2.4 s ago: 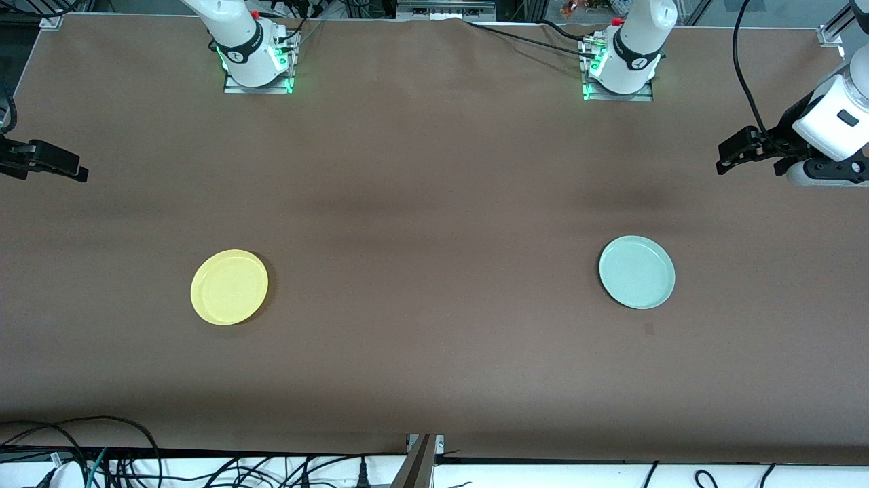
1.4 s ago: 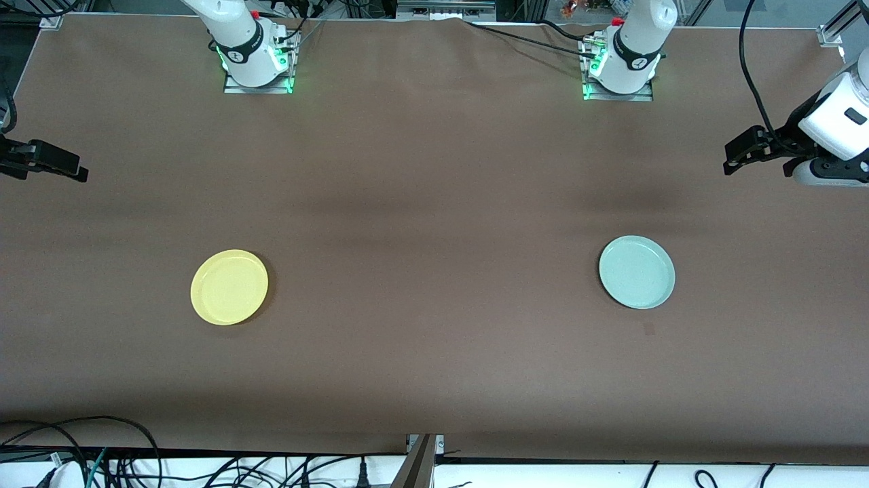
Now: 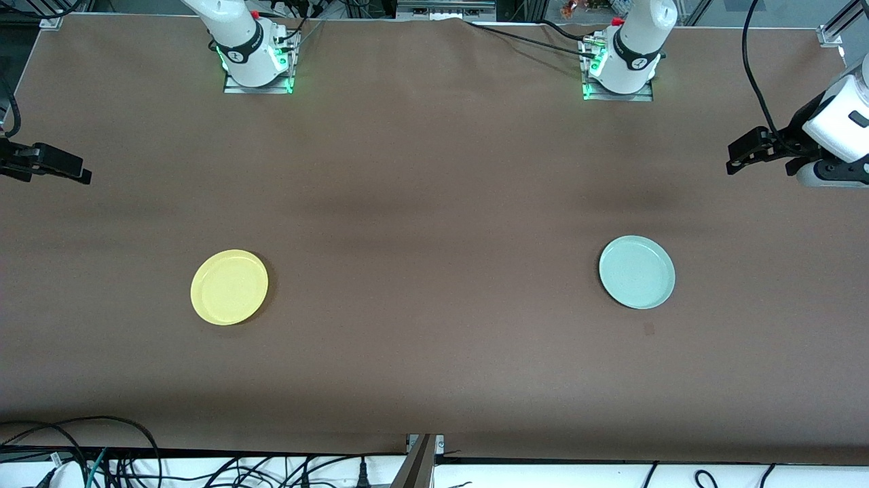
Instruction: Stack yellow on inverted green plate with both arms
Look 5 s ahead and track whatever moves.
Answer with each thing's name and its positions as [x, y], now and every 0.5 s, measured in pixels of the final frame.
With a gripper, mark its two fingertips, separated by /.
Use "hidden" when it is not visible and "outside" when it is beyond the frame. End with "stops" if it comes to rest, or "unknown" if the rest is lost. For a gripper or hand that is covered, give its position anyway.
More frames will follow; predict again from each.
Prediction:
robot's left gripper: [731, 168]/[785, 170] [730, 169]/[784, 171] [729, 170]/[783, 171] [727, 172]/[781, 173] [725, 172]/[779, 173] [726, 172]/[780, 174] [726, 172]/[781, 174] [726, 172]/[780, 174] [726, 172]/[780, 174] [724, 172]/[778, 175] [710, 184]/[761, 186]
robot's right gripper: [32, 176]/[86, 178] [32, 176]/[86, 179] [37, 179]/[91, 182] [38, 180]/[91, 182] [41, 181]/[94, 184] stops

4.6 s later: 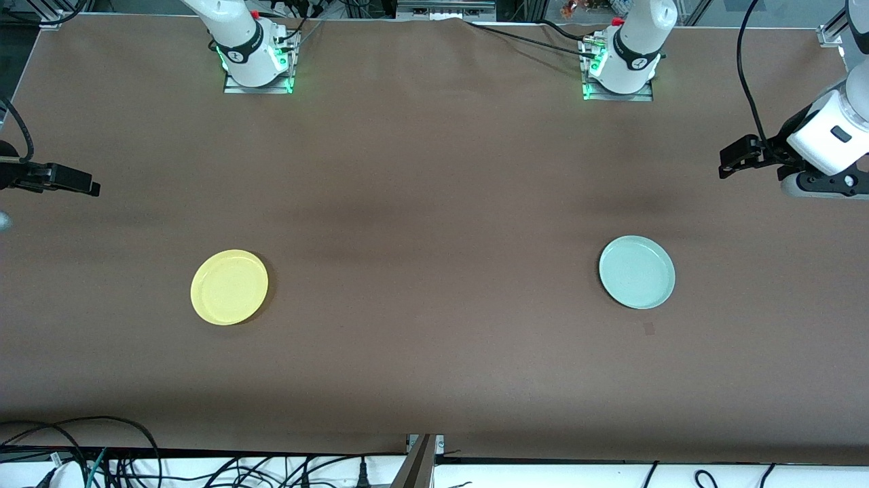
pale green plate: [637, 272] [637, 272] [637, 272] [637, 272] [638, 272] [641, 272] [634, 268] [612, 257] [589, 246] [538, 233] [485, 221]
robot's left gripper: [723, 172]/[776, 175] [704, 197]/[752, 199] [664, 241]/[704, 242] [656, 260]/[692, 259] [657, 267]/[690, 265] [665, 267]/[678, 266] [677, 267]/[680, 267] [674, 260]/[678, 260] [625, 241]/[629, 241] [557, 222]/[560, 222] [484, 200]/[485, 199]
robot's right gripper: [44, 187]/[95, 190] [43, 187]/[94, 191] [42, 187]/[94, 191] [60, 205]/[109, 209] [92, 241]/[136, 245] [131, 265]/[168, 270] [161, 277]/[194, 282] [180, 276]/[210, 282] [185, 276]/[214, 282] [192, 278]/[211, 282] [201, 281]/[203, 282]

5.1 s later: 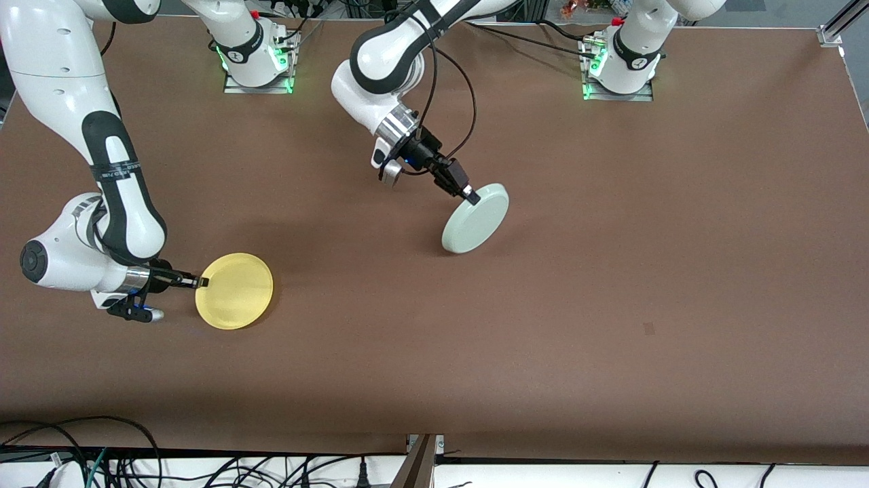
yellow plate: [234, 291] [234, 297] [228, 295] [232, 293] [251, 290] [264, 288] [286, 280] [334, 268] [385, 256] [422, 243] [426, 239]
pale green plate: [475, 218] [454, 251] [446, 247] [437, 247] [428, 249] stops
robot's left gripper: [479, 203]/[480, 202] [459, 237]/[460, 236] [447, 229]/[448, 228] [422, 220]/[436, 209] [389, 223]/[417, 217] [369, 241]/[404, 237] [386, 260]/[425, 252] [465, 253]/[510, 249] [574, 214]/[629, 217] [684, 157]/[743, 160] [720, 135]/[777, 137]
robot's right gripper: [203, 282]/[205, 282] [200, 288]/[201, 288] [188, 288]/[189, 288] [193, 287]/[194, 287] [210, 285]/[211, 285] [228, 281]/[229, 281] [248, 276]/[249, 276] [275, 273]/[276, 273] [347, 261]/[349, 261] [387, 239]/[388, 239] [392, 234]/[393, 234]

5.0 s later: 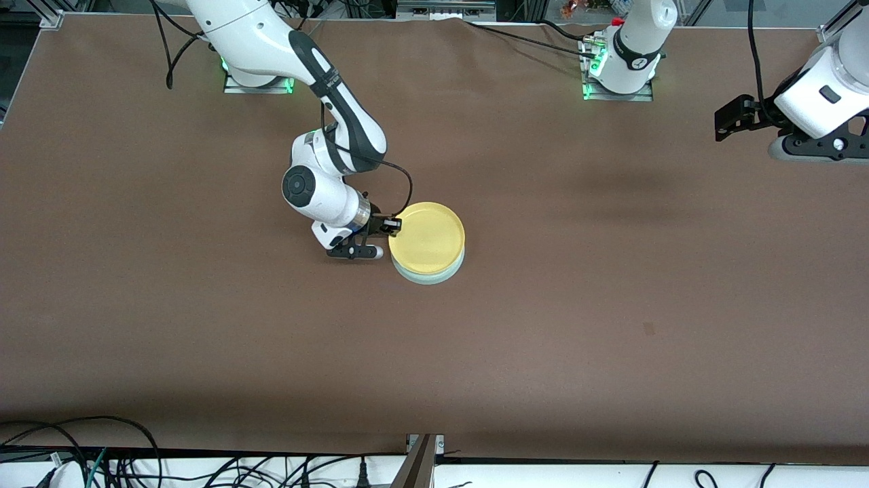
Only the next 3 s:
robot's left gripper: [720, 135]/[778, 137] [733, 136]/[792, 138] [735, 147]/[794, 150] [735, 163]/[792, 164] [727, 164]/[781, 166] stops
robot's right gripper: [392, 234]/[393, 234] [358, 247]/[381, 249] [239, 259]/[282, 258] [150, 240]/[197, 238] [74, 182]/[127, 182] [52, 139]/[107, 139] [59, 134]/[113, 135]

